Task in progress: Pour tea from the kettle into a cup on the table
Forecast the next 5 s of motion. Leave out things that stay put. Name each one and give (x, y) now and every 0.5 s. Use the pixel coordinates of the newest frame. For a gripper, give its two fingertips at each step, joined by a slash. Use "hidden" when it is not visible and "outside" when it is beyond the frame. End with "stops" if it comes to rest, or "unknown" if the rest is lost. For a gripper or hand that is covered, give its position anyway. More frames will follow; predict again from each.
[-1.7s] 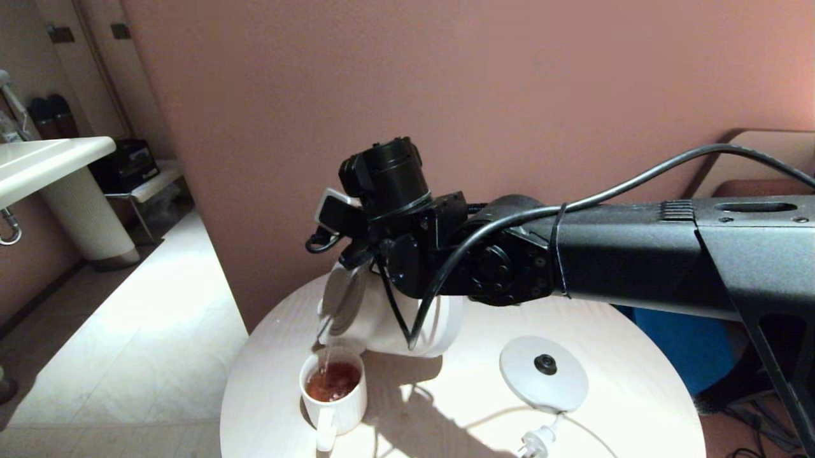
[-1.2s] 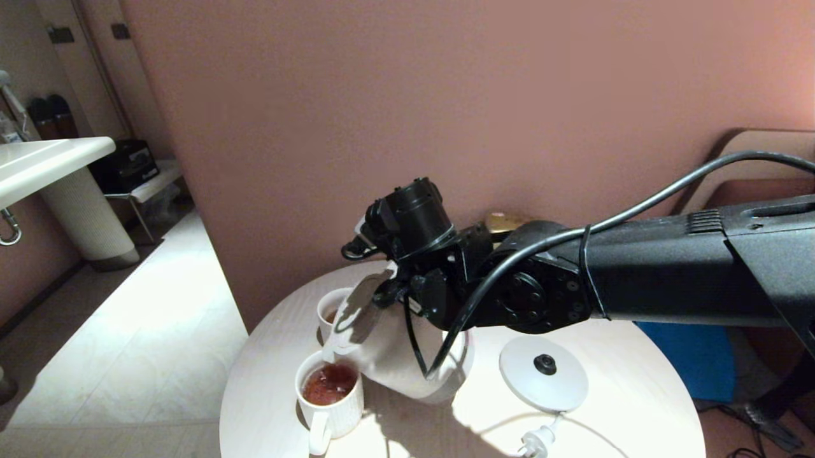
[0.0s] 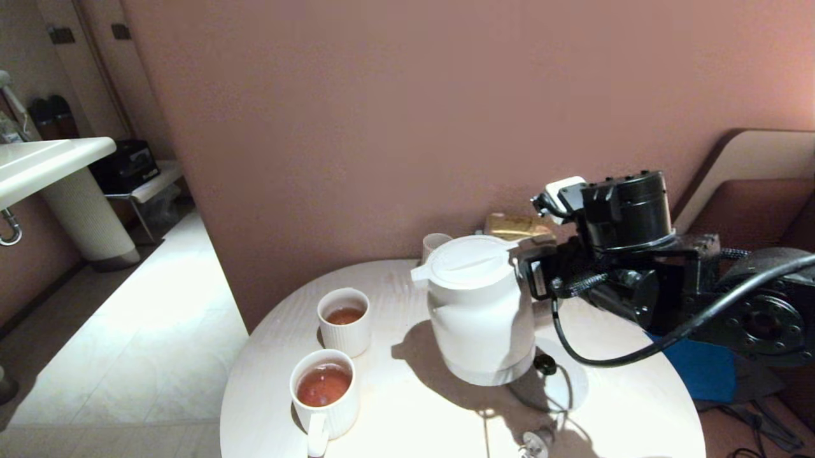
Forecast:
white electric kettle: (479, 308) (524, 309) (563, 313) (565, 333) (567, 337) (564, 334) (564, 336) stops
robot's right gripper: (542, 253)/(552, 251) (599, 263)/(608, 263) (625, 270)/(634, 271) (619, 295)/(628, 295) (622, 296)/(631, 296) (616, 301)/(624, 302) (619, 299)/(627, 298) (615, 308)/(622, 308) stops

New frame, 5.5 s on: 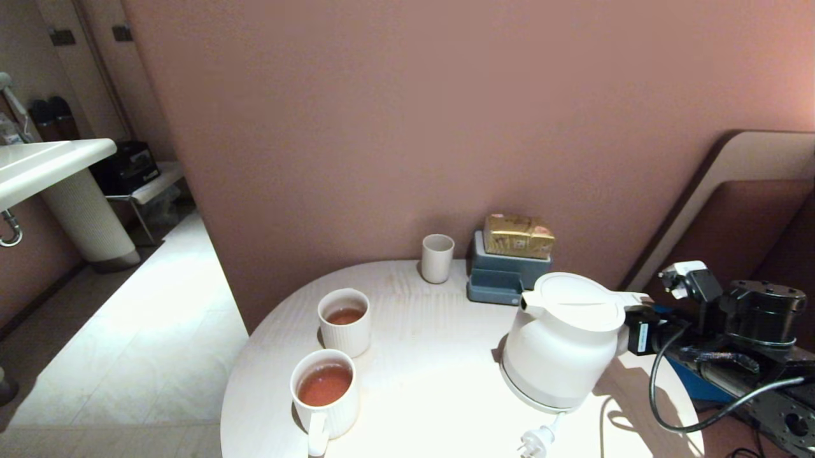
robot's right gripper: (618, 314)/(625, 313) (605, 316)/(637, 312) (614, 320)/(662, 316) (623, 324)/(669, 319) (631, 330)/(684, 323) (660, 349)/(727, 339) (733, 404)/(788, 395) outside outside outside outside

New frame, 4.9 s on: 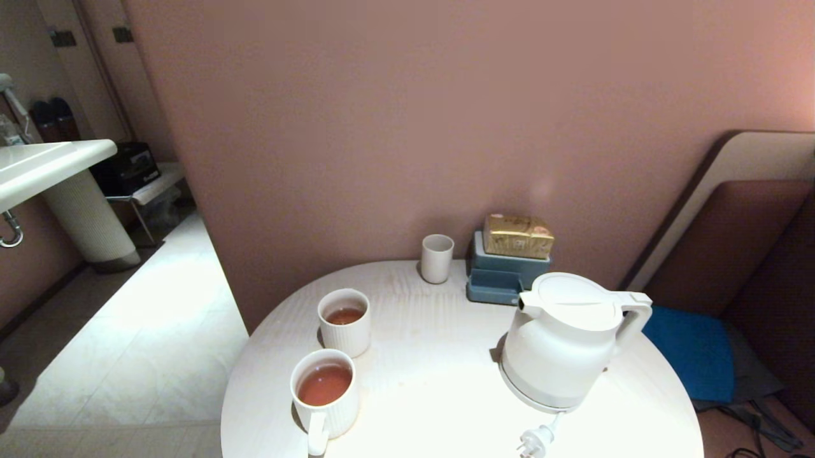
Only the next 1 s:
white electric kettle: (563, 341) (562, 342) (554, 360)
white mug with handle: (325, 397) (325, 398) (330, 413)

